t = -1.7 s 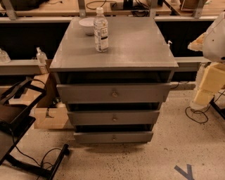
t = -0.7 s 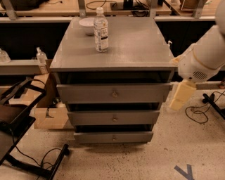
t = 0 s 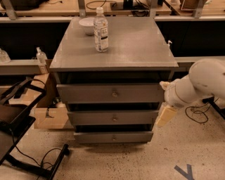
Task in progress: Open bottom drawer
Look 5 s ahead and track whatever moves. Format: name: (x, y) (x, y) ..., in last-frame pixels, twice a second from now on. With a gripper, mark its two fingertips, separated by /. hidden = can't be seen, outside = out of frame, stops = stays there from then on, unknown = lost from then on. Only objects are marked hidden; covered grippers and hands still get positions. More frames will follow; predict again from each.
robot gripper with yellow fingers: (160, 83)/(158, 126) (161, 81)/(152, 122) (155, 86)/(146, 126) (149, 101)/(144, 140) (144, 109)/(142, 146) (140, 113)/(140, 149) (136, 117)/(138, 151) (130, 123)/(135, 155) (127, 127)/(133, 158) (125, 129)/(132, 159) (127, 130)/(134, 157)

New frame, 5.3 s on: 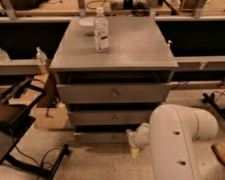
grey drawer with round knob: (114, 131) (114, 131) (114, 131) (114, 131) (114, 131) (114, 133) (114, 136) (114, 137) (114, 139) (114, 140) (114, 141)
robot gripper with yellow fingers: (127, 130)/(134, 157) (130, 130)/(135, 156) (131, 129)/(134, 154) (131, 129)/(132, 152) (131, 131)/(132, 146) (132, 135)/(133, 142) (134, 140)/(135, 144) (135, 141)/(135, 145) (135, 143)/(136, 146) (136, 146)/(136, 149) (136, 147)/(136, 150)

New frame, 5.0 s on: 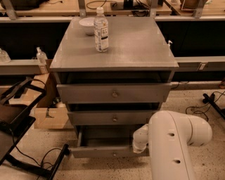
robot gripper with yellow fingers: (136, 147)/(136, 150) (136, 147)/(136, 151) (136, 147)/(136, 151) (136, 148)/(136, 152) (136, 148)/(136, 153) (136, 145)/(136, 158) (135, 139)/(137, 168) (136, 141)/(137, 167) (138, 147)/(139, 165) (139, 152)/(140, 163) (140, 154)/(140, 161)

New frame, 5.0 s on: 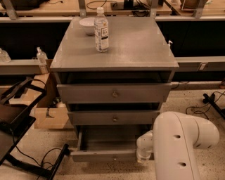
robot gripper with yellow fingers: (140, 154)/(140, 161) (140, 154)/(140, 161) (140, 154)/(140, 161) (140, 154)/(140, 162) (140, 153)/(141, 165) (141, 153)/(142, 162) (143, 154)/(143, 159) (141, 150)/(142, 154) (140, 145)/(141, 149) (139, 144)/(140, 147) (137, 149)/(139, 151)

